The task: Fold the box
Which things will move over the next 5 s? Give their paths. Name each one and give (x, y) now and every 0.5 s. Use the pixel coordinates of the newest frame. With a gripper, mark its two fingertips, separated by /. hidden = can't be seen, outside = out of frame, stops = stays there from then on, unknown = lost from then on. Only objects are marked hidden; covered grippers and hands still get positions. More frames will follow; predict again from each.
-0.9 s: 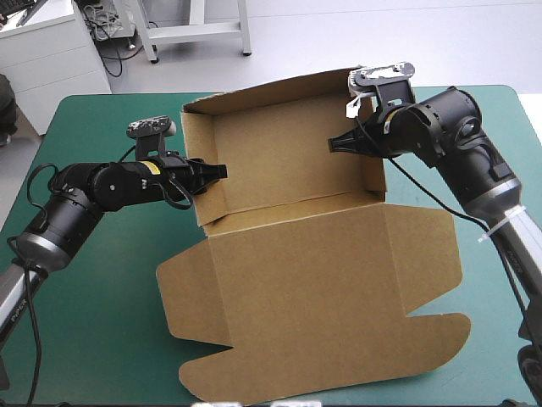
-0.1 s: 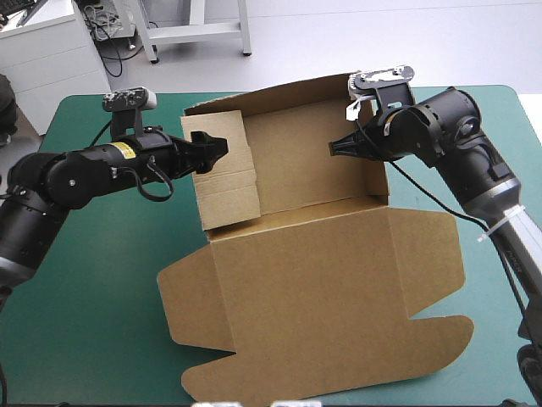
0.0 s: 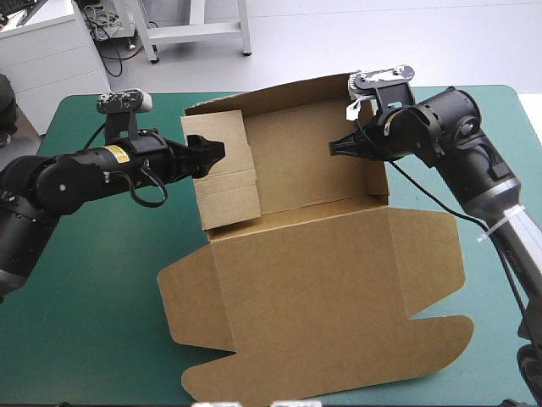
brown cardboard box: (305, 252) (304, 253) (304, 254) (306, 256) (307, 258) (302, 272) (297, 287) stops
left gripper: (193, 139)/(200, 173) (206, 148)/(210, 179) (216, 158)/(218, 183) (213, 168)/(210, 182) (209, 179)/(203, 181) (215, 192)/(209, 193) (221, 205)/(215, 205) (224, 209)/(215, 208) (233, 210)/(203, 208) (211, 138)/(177, 139) (172, 145)/(163, 128)
right gripper: (367, 155)/(373, 154) (367, 156)/(374, 155) (368, 157)/(375, 156) (369, 159)/(376, 158) (371, 161)/(378, 160) (365, 180)/(372, 179) (360, 200)/(366, 199) (353, 208)/(370, 206) (344, 209)/(380, 207) (345, 168)/(394, 165) (348, 177)/(395, 176)

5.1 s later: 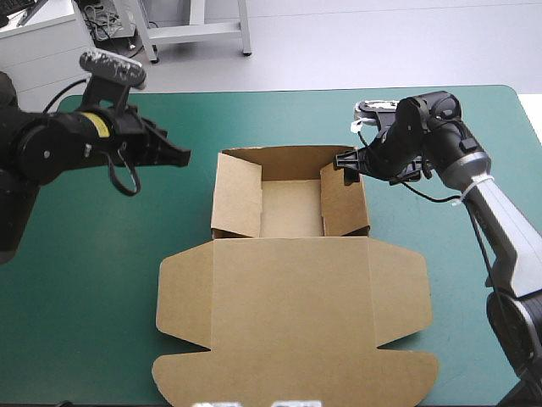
brown cardboard box: (293, 289) (293, 289) (293, 289) (284, 289) (383, 207) (451, 215) (465, 228) (464, 236) stops
left gripper: (163, 153)/(161, 131) (129, 272)/(128, 248) (115, 297)/(114, 287) (109, 301)/(108, 295) (99, 299)/(96, 293) (99, 298)/(96, 292) (100, 295)/(97, 289) (100, 293)/(97, 287) (101, 298)/(99, 292) (104, 306)/(101, 300) (106, 314)/(102, 309)
right gripper: (349, 184)/(395, 183) (335, 198)/(377, 200) (337, 208)/(370, 206) (346, 209)/(353, 208) (467, 143)/(474, 143) outside outside outside outside (484, 204)/(525, 221) (465, 246)/(492, 254)

